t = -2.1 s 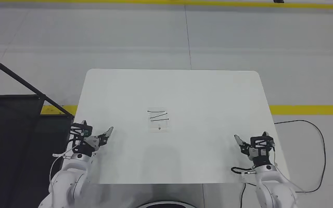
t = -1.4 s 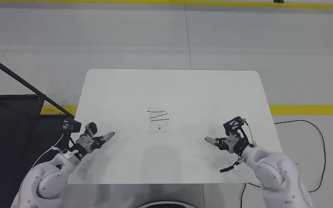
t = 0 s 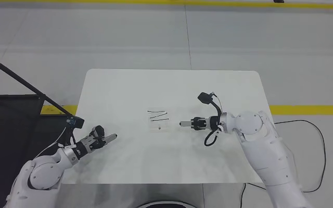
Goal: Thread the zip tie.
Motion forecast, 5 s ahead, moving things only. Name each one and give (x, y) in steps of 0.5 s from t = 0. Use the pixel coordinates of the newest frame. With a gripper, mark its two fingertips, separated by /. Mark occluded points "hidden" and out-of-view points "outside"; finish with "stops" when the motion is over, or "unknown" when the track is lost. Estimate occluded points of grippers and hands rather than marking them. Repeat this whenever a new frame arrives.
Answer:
black zip tie: (159, 116) (159, 116) (159, 116) (159, 116) (159, 116) (158, 116) (158, 116) (157, 115) (156, 121) (155, 129) (151, 144)
robot's left gripper: (101, 128)/(117, 136) (107, 131)/(119, 138) (109, 131)/(116, 137) (110, 131)/(116, 137) (110, 131)/(116, 137) (110, 131)/(116, 137) (110, 131)/(116, 137) (110, 131)/(116, 137) (111, 131)/(115, 140) (113, 133)/(116, 146) (135, 135)/(137, 154)
robot's right gripper: (180, 124)/(195, 123) (174, 117)/(191, 120) (164, 108)/(186, 111) (163, 110)/(177, 111) (163, 111)/(172, 111) (163, 113)/(171, 112) (166, 112)/(167, 112) (166, 111)/(166, 111) (165, 118)/(165, 118) (165, 121)/(165, 121) (158, 139)/(158, 138)

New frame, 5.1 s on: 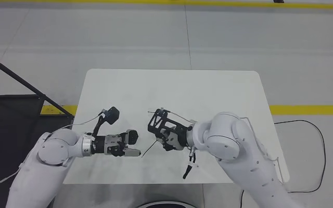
black zip tie: (150, 147) (147, 149) (144, 150) (144, 150) (145, 150) (141, 145) (134, 136) (136, 133) (139, 126) (138, 125) (137, 124)
robot's left gripper: (137, 135)/(139, 155) (137, 133)/(141, 153) (148, 137)/(150, 147) (149, 140)/(150, 148) (151, 144)/(151, 146) (148, 139)/(148, 139) (139, 128)/(139, 128) (140, 122)/(140, 123) (141, 117)/(141, 117) (139, 115)/(139, 116) (138, 115)/(138, 115)
robot's right gripper: (157, 139)/(157, 139) (154, 140)/(154, 140) (151, 140)/(151, 140) (151, 142)/(151, 142) (150, 142)/(150, 142) (147, 149)/(155, 131) (145, 156)/(161, 124) (140, 153)/(156, 124) (136, 142)/(149, 123) (135, 135)/(142, 125) (136, 134)/(140, 128)

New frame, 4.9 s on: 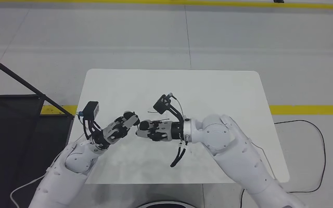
black zip tie: (137, 124) (138, 124) (138, 124) (138, 124) (138, 124) (139, 125) (140, 124) (139, 119) (134, 114) stops
robot's left gripper: (137, 115)/(137, 115) (138, 115)/(138, 115) (139, 115)/(139, 116) (139, 115)/(139, 116) (138, 115)/(138, 115) (140, 116)/(140, 117) (142, 114)/(142, 115) (141, 112)/(142, 112) (133, 104)/(133, 104) stops
robot's right gripper: (136, 134)/(140, 128) (136, 133)/(138, 130) (137, 131)/(137, 131) (137, 132)/(138, 132) (137, 133)/(138, 132) (135, 136)/(140, 128) (151, 136)/(164, 118) (154, 129)/(169, 115) (157, 122)/(180, 117) (162, 120)/(178, 118) (164, 118)/(173, 117)

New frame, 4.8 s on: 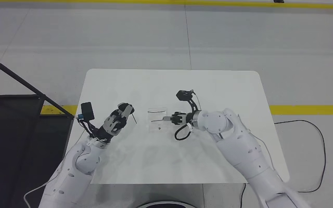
black zip tie: (132, 113) (132, 113) (132, 113) (132, 113) (133, 113) (136, 114) (139, 115) (141, 116) (141, 115) stops
black zip tie: (160, 120) (160, 120) (160, 119) (160, 118) (159, 120) (161, 124) (162, 123) (162, 122) (160, 116) (158, 114) (157, 113)
robot's left gripper: (131, 104)/(131, 104) (131, 104)/(131, 104) (131, 104)/(131, 104) (131, 104)/(131, 104) (132, 104)/(132, 105) (135, 106)/(135, 106) (137, 106)/(138, 106) (143, 111)/(143, 111) (143, 110)/(143, 110) (138, 109)/(139, 109) (142, 107)/(142, 107)
robot's right gripper: (162, 118)/(176, 117) (164, 118)/(171, 118) (166, 118)/(168, 118) (165, 117)/(165, 117) (167, 120)/(167, 120) (170, 124)/(170, 124) (168, 125)/(168, 125) (174, 122)/(174, 122) (172, 121)/(172, 121) (168, 113)/(168, 113) (169, 114)/(169, 114)

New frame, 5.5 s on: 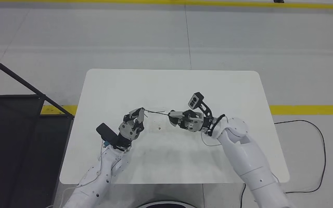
black zip tie: (157, 113) (155, 112) (154, 112) (152, 111) (151, 110) (152, 110) (152, 110) (152, 110) (151, 108) (150, 105) (153, 102)
robot's right gripper: (168, 114)/(168, 114) (167, 113)/(167, 113) (166, 114)/(166, 114) (165, 112)/(165, 112) (163, 110)/(163, 110) (162, 110)/(162, 110) (163, 110)/(162, 110) (163, 111)/(163, 111) (162, 108)/(162, 108) (158, 105)/(158, 106) (168, 103)/(168, 103)

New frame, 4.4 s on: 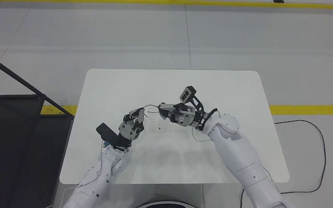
black zip tie: (143, 113) (143, 113) (143, 113) (143, 109) (143, 103) (143, 101) stops
black zip tie: (149, 106) (153, 103) (156, 100) (158, 102) (160, 106) (160, 106) (157, 103) stops
robot's left gripper: (142, 107)/(142, 107) (142, 107)/(142, 107) (142, 107)/(142, 107) (142, 107)/(142, 107) (141, 98)/(141, 98) (141, 94)/(142, 94) (144, 94)/(144, 94) stops
robot's right gripper: (159, 106)/(159, 106) (166, 104)/(166, 105) (169, 102)/(169, 103) (169, 102)/(169, 103) (172, 107)/(172, 107) (172, 109)/(172, 110) (167, 104)/(167, 104) stops

